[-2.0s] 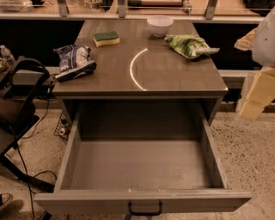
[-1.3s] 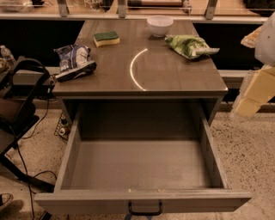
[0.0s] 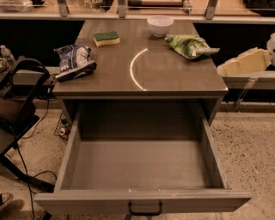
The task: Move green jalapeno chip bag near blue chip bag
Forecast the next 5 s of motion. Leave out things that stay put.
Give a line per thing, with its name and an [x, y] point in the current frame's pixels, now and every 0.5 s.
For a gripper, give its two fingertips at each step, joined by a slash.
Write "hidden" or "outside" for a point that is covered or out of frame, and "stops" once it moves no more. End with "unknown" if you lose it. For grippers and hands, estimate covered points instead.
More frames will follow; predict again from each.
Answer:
robot gripper: [218, 71]/[229, 67] [215, 70]/[225, 66] [201, 60]/[209, 57] [181, 47]/[188, 45] [168, 41]/[175, 39] [168, 42]/[175, 39] [171, 46]/[176, 39] [174, 51]/[179, 41] [175, 50]/[179, 42] [177, 49]/[179, 43] [178, 48]/[180, 43]

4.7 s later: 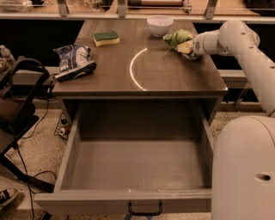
green jalapeno chip bag: [185, 44] [185, 44] [185, 44] [185, 44] [185, 44] [185, 44] [185, 43] [201, 21] [211, 10] [214, 7] [209, 13]
robot gripper: [177, 48]/[180, 43] [178, 48]/[180, 43] [178, 48]/[180, 43] [178, 48]/[180, 43] [178, 48]/[180, 43] [178, 48]/[180, 43] [178, 47]/[180, 42] [195, 26]/[197, 20] [206, 14]/[208, 8] [210, 12]/[212, 5] [204, 18]/[207, 10]

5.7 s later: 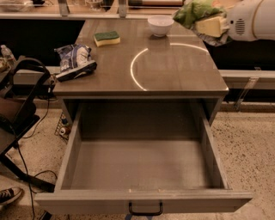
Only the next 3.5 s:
green jalapeno chip bag: [203, 21] [170, 28] [137, 35] [112, 44] [104, 58] [105, 57] [106, 64] [107, 72]
robot gripper: [196, 27]/[201, 17] [164, 35]/[169, 25] [132, 42]/[137, 33] [108, 52]/[112, 43] [100, 66]/[103, 57] [101, 65]/[104, 56] [98, 71]/[107, 50] [95, 77]/[111, 45]

